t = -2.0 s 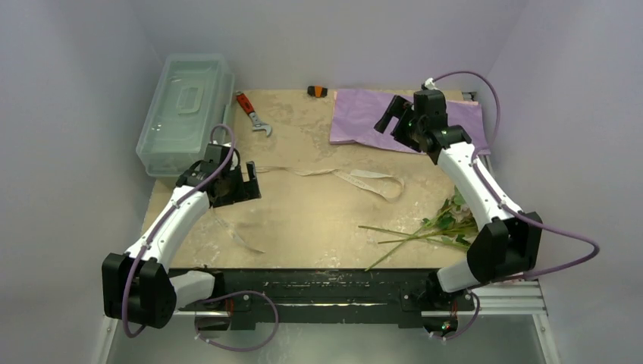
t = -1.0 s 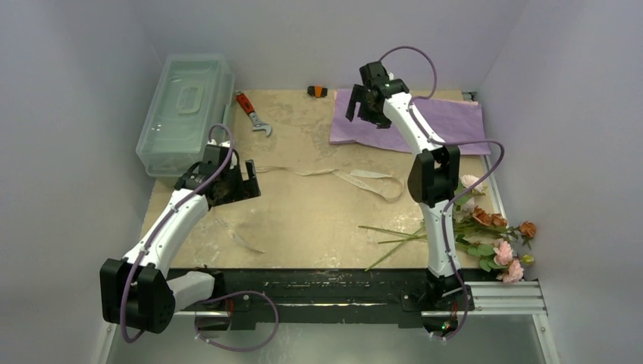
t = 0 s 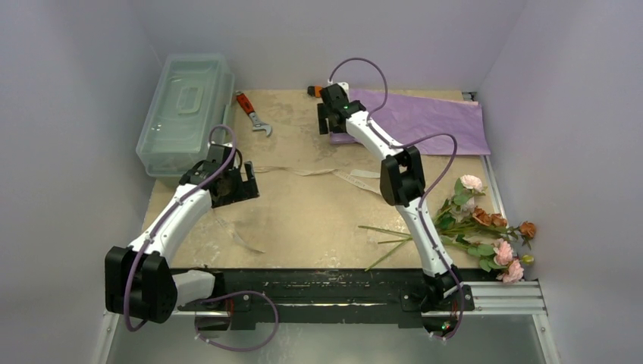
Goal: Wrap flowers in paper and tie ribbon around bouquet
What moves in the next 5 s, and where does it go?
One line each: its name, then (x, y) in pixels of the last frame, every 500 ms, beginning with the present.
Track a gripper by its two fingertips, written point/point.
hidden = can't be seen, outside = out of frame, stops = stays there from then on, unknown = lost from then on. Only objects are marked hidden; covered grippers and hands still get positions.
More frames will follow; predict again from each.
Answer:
pink and purple wrapping paper: (410, 123) (410, 123) (416, 123) (421, 126) (422, 127) (422, 128) (423, 128) (419, 124) (412, 129) (407, 139) (407, 143)
robot's left gripper: (231, 202)/(256, 195) (230, 203)/(255, 196) (230, 204)/(255, 197) (229, 202)/(254, 195) (229, 201)/(254, 194) (229, 201)/(254, 194) (229, 201)/(254, 194) (229, 201)/(254, 194) (254, 187)/(277, 178) (288, 164)/(301, 146) (319, 179)/(329, 160)
robot's right gripper: (328, 128)/(353, 126) (330, 125)/(348, 123) (339, 129)/(339, 129) (347, 127)/(347, 127) (334, 133)/(360, 132) (343, 146)/(367, 141) (355, 148)/(372, 142) (373, 134)/(373, 134) (376, 138)/(376, 138) (386, 156)/(386, 156) (393, 161)/(393, 161)

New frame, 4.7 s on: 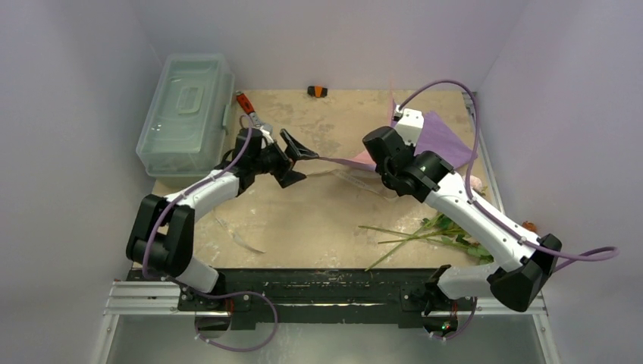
pink and purple wrapping paper: (407, 142) (407, 144) (407, 146) (398, 140) (382, 129) (367, 119) (360, 128) (371, 143) (382, 140) (370, 134) (352, 153)
robot's left gripper: (305, 175)/(317, 156) (332, 178)/(340, 160) (319, 184)/(334, 162) (337, 183)/(341, 178) (344, 123)/(344, 123) (291, 93)/(291, 93) (302, 177)/(302, 177) (321, 177)/(321, 177) (325, 142)/(325, 142) (313, 148)/(313, 148) (311, 177)/(311, 177)
robot's right gripper: (390, 158)/(390, 158) (396, 157)/(396, 157) (396, 161)/(396, 161) (396, 161)/(396, 161) (385, 111)/(385, 111) (385, 105)/(385, 105) (378, 171)/(378, 171) (399, 192)/(399, 192) (397, 172)/(397, 172) (390, 160)/(390, 160) (378, 192)/(401, 212)

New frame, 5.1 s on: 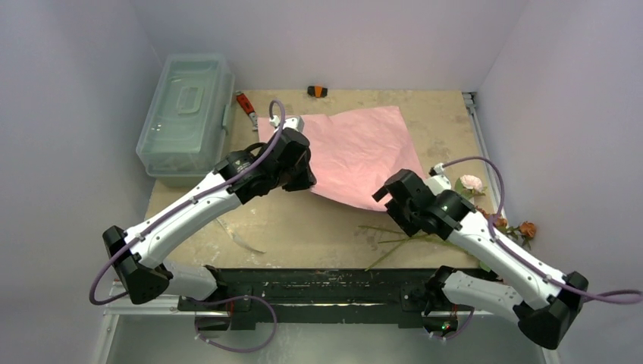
pink and purple wrapping paper: (347, 158) (353, 161) (356, 169) (356, 170) (356, 171) (341, 157) (331, 170) (336, 188) (340, 193) (339, 193) (337, 203)
robot's left gripper: (315, 180)/(315, 180) (329, 185)/(329, 185) (270, 172)/(300, 167) (257, 193)/(282, 185) (286, 193)/(286, 193) (279, 154)/(279, 154) (270, 186)/(270, 186) (273, 215)/(273, 215) (277, 223)/(277, 223) (276, 227)/(276, 227) (260, 223)/(267, 220)
robot's right gripper: (377, 196)/(397, 219) (373, 209)/(378, 220) (377, 218)/(377, 218) (377, 218)/(377, 218) (377, 221)/(377, 221) (381, 193)/(381, 193) (379, 189)/(379, 189) (380, 220)/(380, 220) (385, 233)/(385, 233) (385, 239)/(386, 241) (404, 214)/(424, 237)

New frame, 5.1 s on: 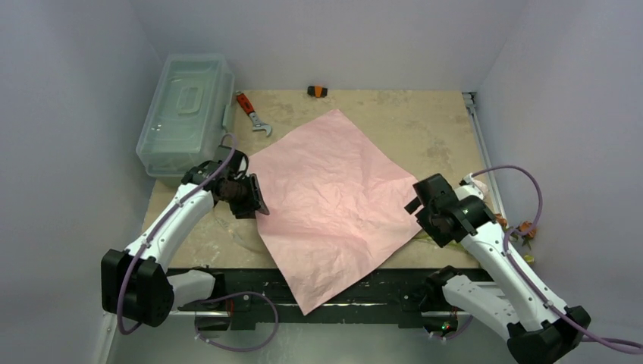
pale pink rose stem: (434, 223) (434, 223) (440, 215) (448, 205) (460, 191) (473, 156) (382, 122) (336, 120) (336, 125) (336, 129) (338, 133)
robot's left gripper: (260, 215)/(268, 212) (262, 210)/(270, 207) (266, 216)/(274, 213) (269, 217)/(269, 217) (271, 218)/(271, 218) (272, 219)/(272, 219) (272, 221)/(272, 221) (267, 225)/(267, 225) stops
robot's right gripper: (413, 211)/(432, 233) (437, 215)/(447, 229) (439, 215)/(446, 224) (440, 215)/(441, 215) (466, 196)/(466, 196) (488, 142)/(488, 142) (374, 105)/(374, 105) (331, 106)/(331, 106) (329, 110)/(329, 110) (337, 113)/(337, 114) (336, 118)/(345, 121)

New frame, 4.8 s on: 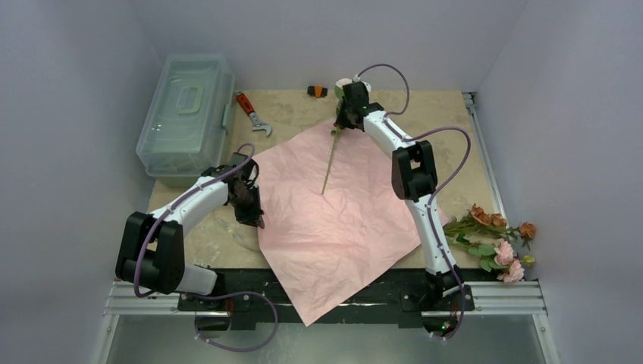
orange flower stem: (464, 229) (464, 229) (464, 229) (464, 229) (464, 229) (465, 226) (472, 187) (478, 148) (495, 102) (440, 106) (377, 131)
robot's right gripper: (337, 120)/(342, 121) (336, 115)/(353, 121) (387, 117)/(409, 135) (462, 188)/(479, 213) (468, 200)/(485, 220) (470, 208)/(481, 219) (477, 206)/(477, 206) (498, 120)/(498, 120) (529, 50)/(530, 51) (479, 33)/(480, 34) (367, 92)/(367, 92)

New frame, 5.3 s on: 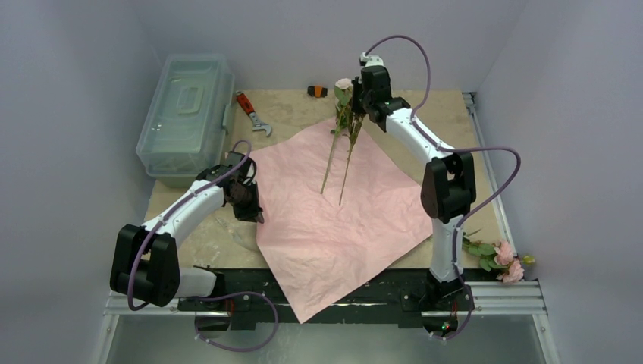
pink double-bloom flower stem: (458, 249) (458, 249) (458, 249) (458, 249) (458, 249) (458, 249) (458, 249) (461, 238) (478, 187) (514, 125) (537, 80)
robot's right gripper: (353, 101)/(354, 101) (350, 111)/(351, 111) (348, 113)/(349, 113) (341, 110)/(355, 112) (354, 112)/(379, 119) (433, 189)/(446, 214) (458, 221)/(460, 250) (460, 236)/(460, 236) (492, 176)/(492, 176) (509, 111)/(509, 111) (537, 63)/(537, 63)

